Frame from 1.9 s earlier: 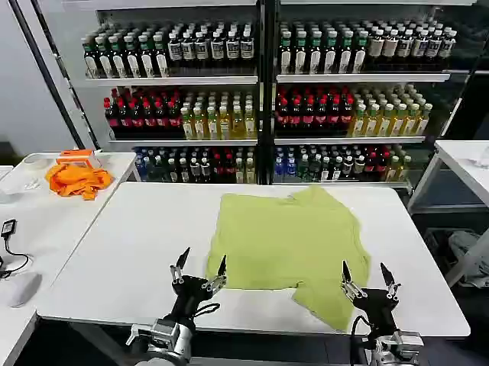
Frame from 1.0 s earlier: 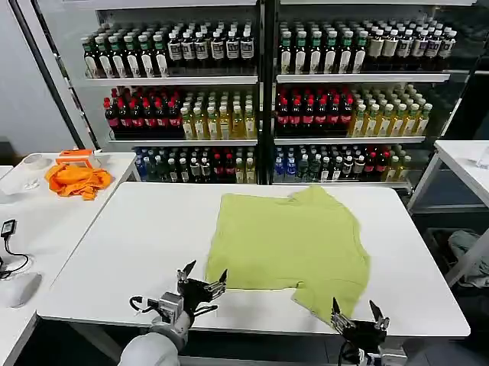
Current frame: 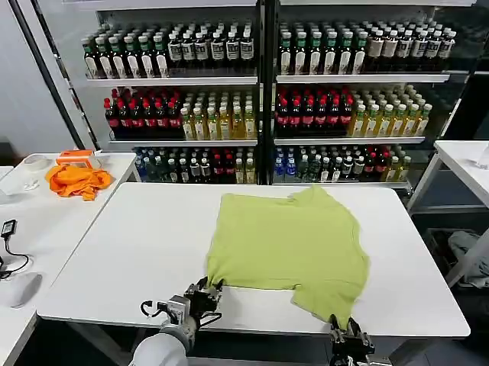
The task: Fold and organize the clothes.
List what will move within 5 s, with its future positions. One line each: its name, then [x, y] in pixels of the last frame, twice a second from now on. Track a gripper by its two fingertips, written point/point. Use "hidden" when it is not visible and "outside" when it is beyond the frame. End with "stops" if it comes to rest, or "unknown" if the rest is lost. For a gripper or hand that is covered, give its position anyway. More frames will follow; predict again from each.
light green T-shirt: [292, 247] [292, 250] [290, 253] [287, 249] [286, 243] [286, 241] [286, 241] [287, 242] [288, 242] [290, 248] [290, 261]
robot's left gripper: [215, 283]/[215, 283] [221, 288]/[222, 288] [214, 285]/[215, 285] [213, 273]/[214, 273] [220, 259]/[221, 259] [212, 254]/[235, 260] [205, 256]/[229, 262] [216, 261]/[217, 261] [216, 265]/[216, 265] [215, 269]/[216, 269] [205, 285]/[228, 292]
robot's right gripper: [340, 319]/[340, 319] [343, 316]/[343, 316] [360, 302]/[360, 302] [362, 275]/[362, 275] [353, 250]/[353, 250] [332, 253]/[359, 248] [342, 261]/[370, 258] [365, 276]/[365, 276] [362, 281]/[362, 281] [368, 286]/[368, 286] [361, 305]/[391, 303]

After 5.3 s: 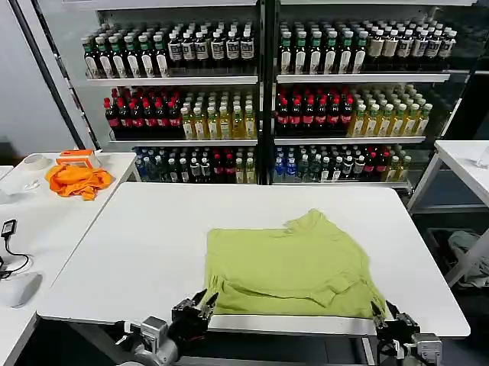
light green T-shirt: [290, 269] [290, 269] [290, 269] [289, 268] [285, 267] [284, 266] [283, 265] [284, 267] [286, 275] [288, 279] [288, 281]
robot's left gripper: [199, 289]/[225, 296] [187, 263]/[213, 269] [198, 237]/[222, 242] [205, 226]/[227, 230] [216, 233]/[219, 233] [218, 234]/[219, 234] [217, 226]/[217, 226] [214, 231]/[215, 231] [214, 251]/[215, 251] [204, 257]/[228, 264] [200, 258]/[225, 264]
robot's right gripper: [366, 301]/[397, 298] [351, 258]/[378, 255] [323, 223]/[346, 221] [311, 214]/[332, 212] [316, 216]/[316, 216] [316, 215]/[316, 215] [319, 206]/[319, 206] [338, 216]/[338, 216] [354, 238]/[354, 238] [342, 259]/[368, 258] [345, 265]/[373, 263]

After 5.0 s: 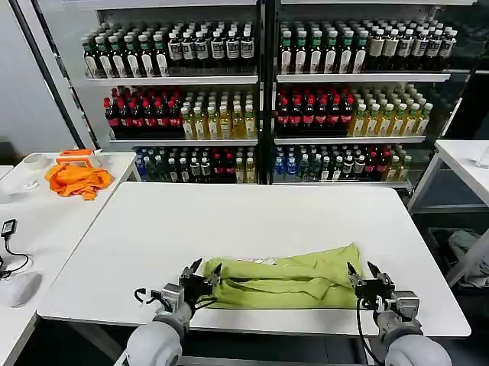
light green T-shirt: [288, 281] [288, 281] [286, 281] [271, 278] [234, 270] [248, 269] [262, 271] stops
robot's left gripper: [200, 258]/[225, 264] [213, 271]/[213, 271] [217, 279]/[218, 279] [201, 266]/[201, 266] [159, 240]/[160, 240] [208, 231]/[209, 231] [254, 245]/[274, 239] [270, 250]/[292, 246] [233, 253]/[256, 250] [217, 264]/[240, 262] [228, 264]/[234, 263]
robot's right gripper: [345, 265]/[373, 263] [342, 274]/[371, 272] [343, 276]/[373, 275] [343, 273]/[373, 273] [343, 270]/[372, 269] [347, 272]/[376, 272] [345, 272]/[375, 272] [343, 271]/[373, 270] [339, 271]/[368, 270] [342, 273]/[371, 273] [345, 276]/[375, 276]

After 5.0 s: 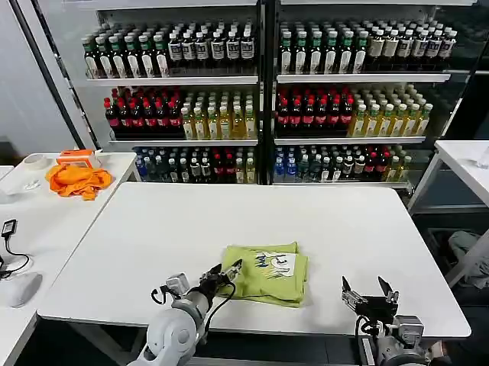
light green T-shirt: [264, 274] [261, 274] [248, 272] [195, 263] [142, 255] [195, 249] [232, 249] [244, 253] [244, 253] [248, 251] [252, 249]
robot's left gripper: [228, 264]/[234, 263] [237, 267]/[237, 267] [224, 257]/[225, 257] [125, 211]/[125, 211] [163, 242]/[164, 242] [220, 255]/[221, 255] [260, 233]/[283, 243] [255, 226]/[278, 231] [200, 228]/[223, 229] [183, 236]/[206, 235] [180, 240]/[204, 240]
robot's right gripper: [345, 276]/[375, 276] [346, 278]/[376, 278] [349, 277]/[379, 277] [339, 266]/[369, 266] [341, 265]/[371, 266] [342, 266]/[371, 267] [339, 265]/[369, 265] [309, 256]/[336, 256] [272, 245]/[294, 248] [275, 243]/[275, 243] [284, 238]/[284, 238]

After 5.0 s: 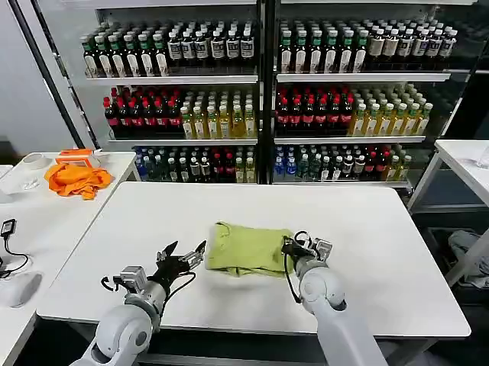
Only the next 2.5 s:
light green T-shirt: [252, 249] [276, 242] [282, 242] stops
robot's left gripper: [180, 240]/[204, 240] [183, 242]/[207, 242] [186, 241]/[210, 241] [186, 242]/[212, 243] [186, 244]/[212, 245] [178, 242]/[204, 243]
robot's right gripper: [284, 238]/[284, 238] [305, 229]/[305, 229] [317, 217]/[341, 216] [338, 231]/[366, 230] [347, 249]/[378, 247] [348, 251]/[381, 249]

